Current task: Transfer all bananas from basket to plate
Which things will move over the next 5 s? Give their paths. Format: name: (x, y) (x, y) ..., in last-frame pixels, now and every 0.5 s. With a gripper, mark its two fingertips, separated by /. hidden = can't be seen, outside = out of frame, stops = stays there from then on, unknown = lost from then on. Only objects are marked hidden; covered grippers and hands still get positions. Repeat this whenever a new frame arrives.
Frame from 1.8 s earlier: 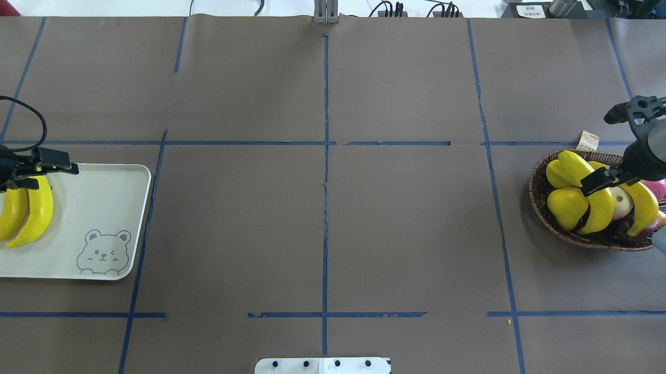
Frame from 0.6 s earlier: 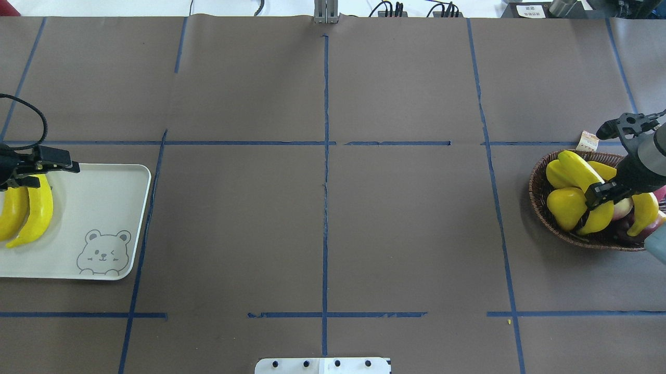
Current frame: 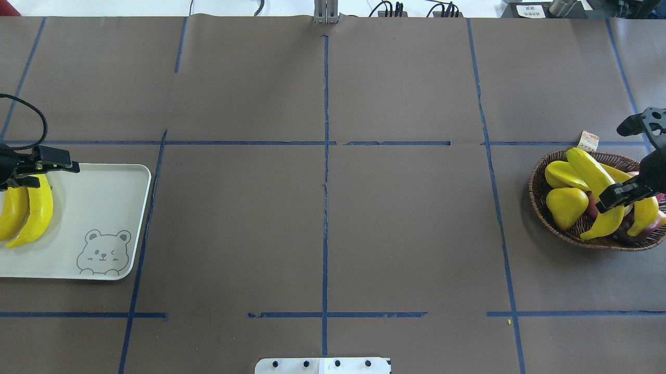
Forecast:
bright yellow banana: (601, 193) (593, 171) (505, 142) (419, 155) (368, 182) (350, 195) (343, 202) (343, 202) (343, 202) (305, 193) (232, 182)
robot's left gripper: (40, 182)/(77, 169) (57, 172)/(93, 158) (143, 138)/(173, 116) (226, 133)/(253, 102) (274, 152)/(303, 121) (305, 170)/(337, 141) (318, 181)/(350, 153) (327, 194)/(356, 171) (338, 191)/(353, 179) (322, 184)/(337, 172) (231, 168)/(247, 158)
robot's right gripper: (600, 208)/(617, 203) (599, 189)/(615, 185) (497, 157)/(515, 154) (403, 174)/(423, 174) (360, 207)/(381, 205) (343, 218)/(364, 215) (337, 220)/(358, 217) (336, 221)/(358, 218) (330, 220)/(359, 216) (327, 215)/(374, 210) (363, 203)/(408, 201)

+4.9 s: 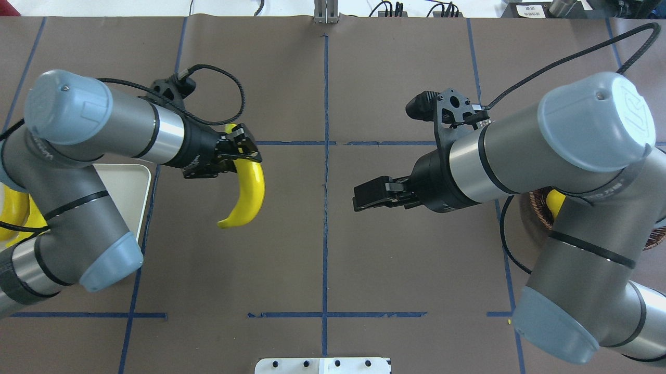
bright yellow banana: (247, 180) (149, 193) (85, 203) (71, 211) (75, 210) (79, 207) stops
robot's left gripper: (247, 168)/(262, 159) (150, 179)/(168, 172) (78, 193)/(98, 189) (64, 195)/(83, 190) (48, 192)/(92, 182) (68, 183)/(111, 173) (97, 170)/(140, 157) (104, 167)/(147, 154) stops
robot's right gripper: (357, 205)/(403, 203) (399, 186)/(442, 187) (426, 177)/(469, 179) (435, 175)/(478, 178) (457, 168)/(500, 170) (513, 178)/(556, 173) (582, 177)/(625, 168) (628, 188)/outside (644, 211)/outside (636, 204)/outside (634, 203)/outside

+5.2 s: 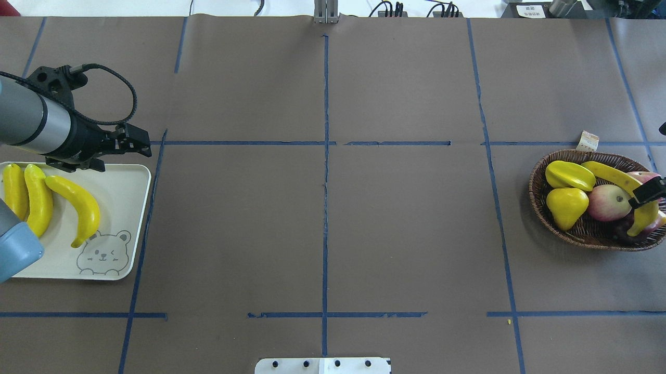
darker yellow banana: (632, 193) (629, 194) (626, 194) (624, 163) (613, 132) (465, 131) (371, 160) (333, 183) (323, 195) stops
robot's left gripper: (106, 166)/(148, 153) (105, 166)/(148, 153) (105, 166)/(148, 152) (105, 166)/(147, 153) (109, 165)/(152, 152) (148, 155)/(189, 138) (204, 153)/(239, 126) (247, 152)/(275, 120) (286, 165)/(316, 133) (293, 177)/(323, 146) (306, 184)/(333, 155)
robot's right gripper: (633, 204)/outside (630, 209)/(657, 203) (630, 206)/(647, 202) (654, 189)/outside (618, 142)/(634, 140) (455, 135)/(473, 137) (353, 176)/(372, 178) (325, 201)/(345, 203) (313, 212)/(334, 213) stops

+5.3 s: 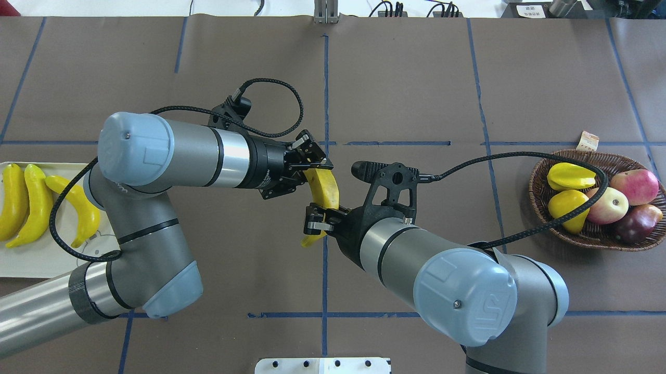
darker yellow banana: (323, 196) (311, 191) (266, 181) (177, 175) (114, 193) (105, 206) stops
robot's left gripper: (315, 179)/(331, 161) (315, 172)/(325, 160) (267, 161)/(278, 152) (184, 159)/(197, 152) (116, 178)/(130, 173) (101, 185)/(115, 180) (92, 186)/(121, 176) (77, 173)/(117, 161) (3, 131)/(49, 131) outside outside
robot's right gripper: (313, 209)/(333, 210) (303, 209)/(349, 212) (324, 212)/(372, 215) (337, 208)/(385, 211) (339, 207)/(386, 209) (340, 207)/(387, 210) (341, 206)/(388, 209) (375, 192)/(422, 193) (462, 158)/(511, 150) (587, 103)/(631, 93) outside

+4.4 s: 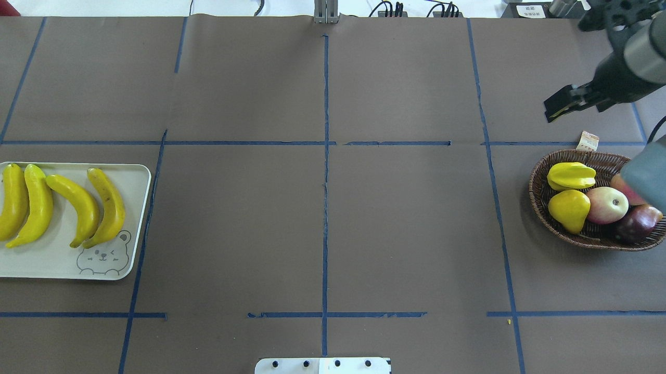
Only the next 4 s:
robot's right gripper: (551, 117)/(598, 107) outside outside outside outside outside outside stops

